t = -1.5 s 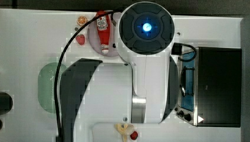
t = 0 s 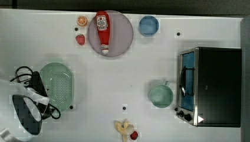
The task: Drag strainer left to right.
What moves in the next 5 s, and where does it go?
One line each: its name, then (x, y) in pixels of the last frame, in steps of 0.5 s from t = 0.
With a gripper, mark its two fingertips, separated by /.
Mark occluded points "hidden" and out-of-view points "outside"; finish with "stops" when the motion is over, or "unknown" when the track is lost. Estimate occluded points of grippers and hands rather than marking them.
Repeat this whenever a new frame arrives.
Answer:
green oval strainer: (56, 87) (56, 87) (56, 87) (59, 86) (61, 87) (64, 87) (80, 86) (100, 86) (105, 85) (118, 84) (131, 86)
gripper: (48, 109)/(41, 90) (46, 102)/(44, 83) (61, 94)/(62, 78) (69, 92)/(70, 76) (73, 93)/(73, 77) (77, 93)/(78, 77) (92, 93)/(93, 77) (109, 92)/(110, 76) (115, 91)/(115, 75) (129, 89)/(129, 74) (142, 94)/(143, 78)

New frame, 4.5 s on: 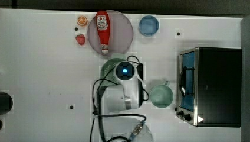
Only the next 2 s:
green oval strainer: (118, 84) (131, 86) (135, 86) stops
gripper: (128, 89)/(128, 73) (142, 94)/(142, 78) (145, 93)/(145, 77) (147, 93)/(139, 75) (150, 94)/(136, 69)

